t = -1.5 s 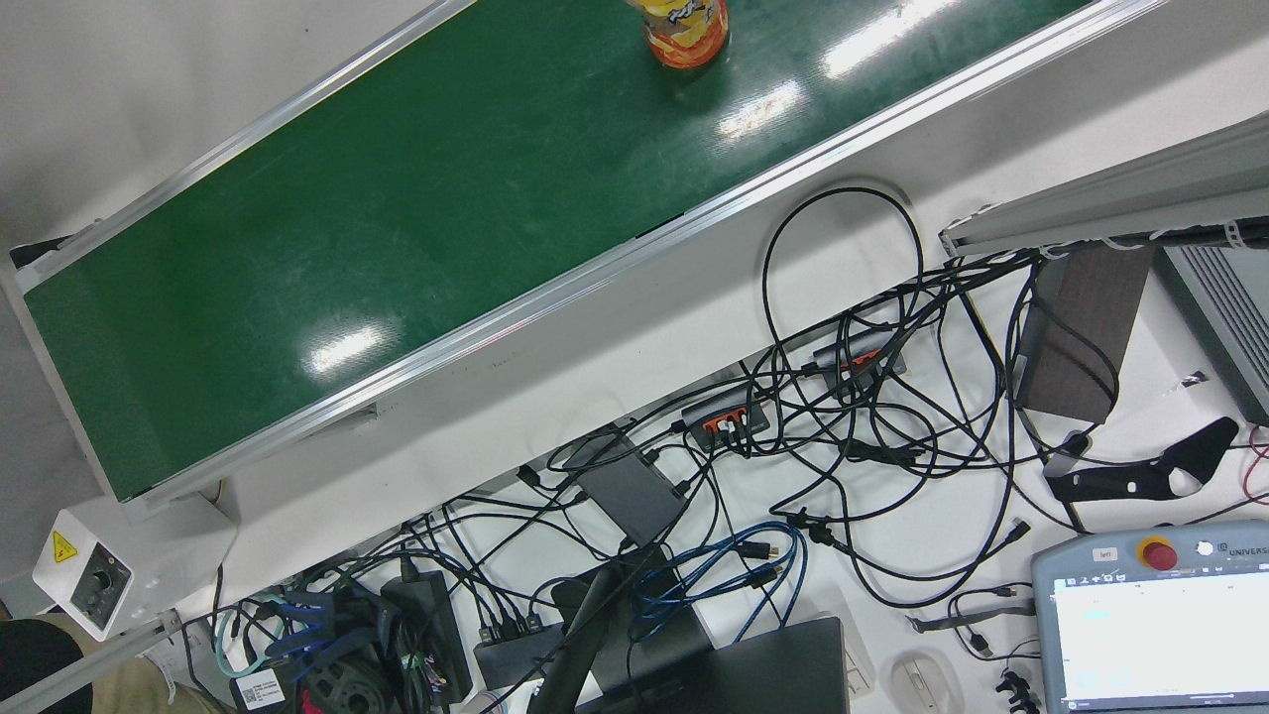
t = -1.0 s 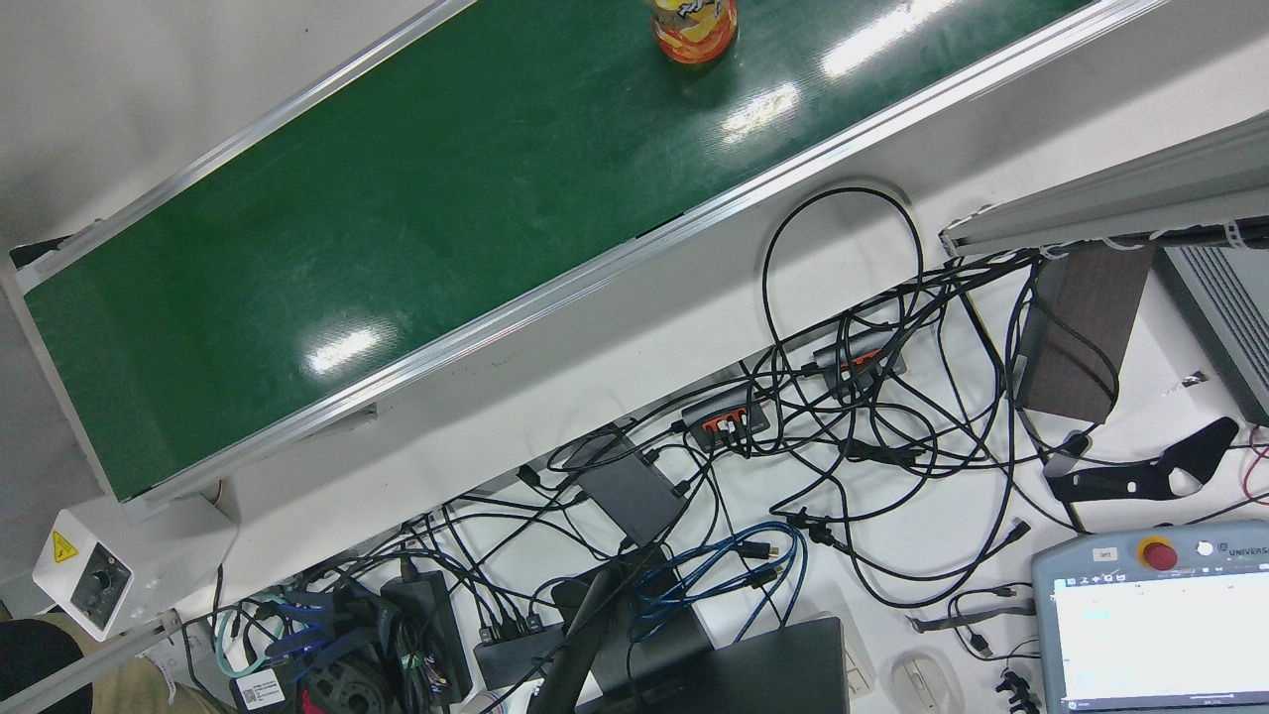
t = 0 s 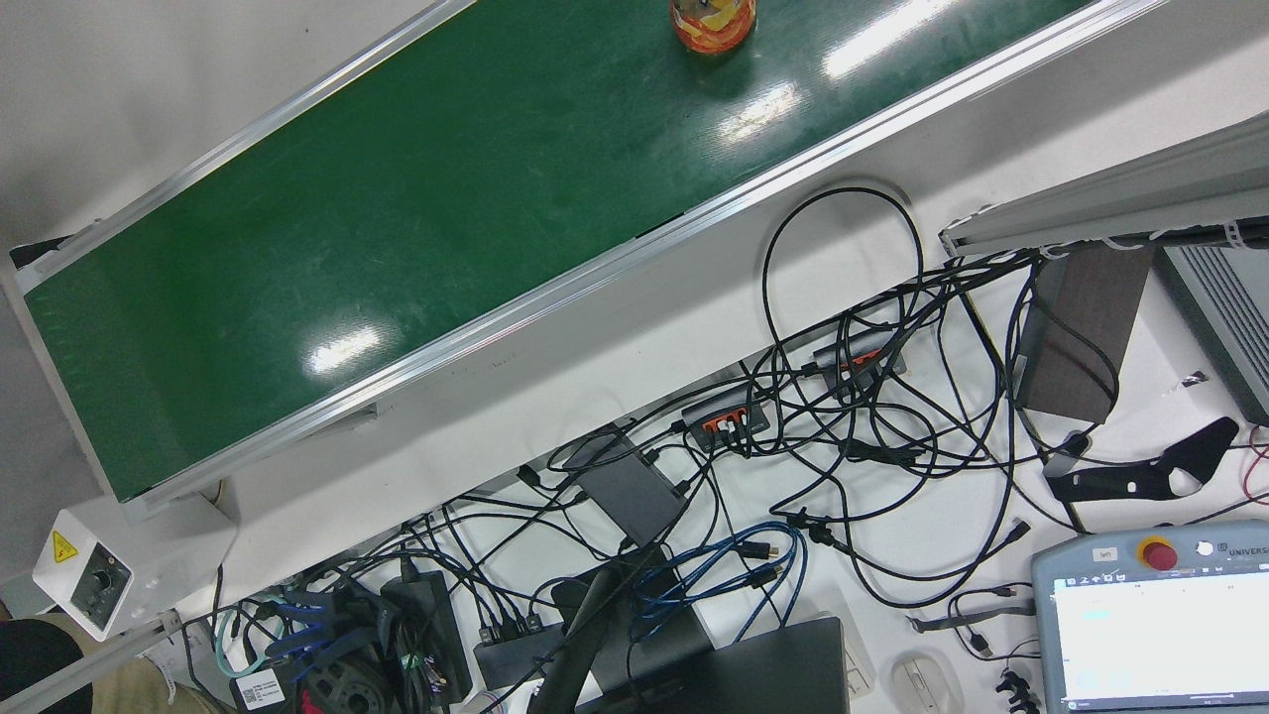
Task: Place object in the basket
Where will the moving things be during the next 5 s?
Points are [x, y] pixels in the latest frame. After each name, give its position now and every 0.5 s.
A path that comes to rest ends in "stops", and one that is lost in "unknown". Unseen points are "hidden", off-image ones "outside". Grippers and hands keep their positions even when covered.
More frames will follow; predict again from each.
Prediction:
orange drink bottle: [710, 10] [720, 8] [729, 7] [738, 5] [748, 3] [758, 2] [765, 2] [772, 2] [780, 2] [790, 1] [800, 0]

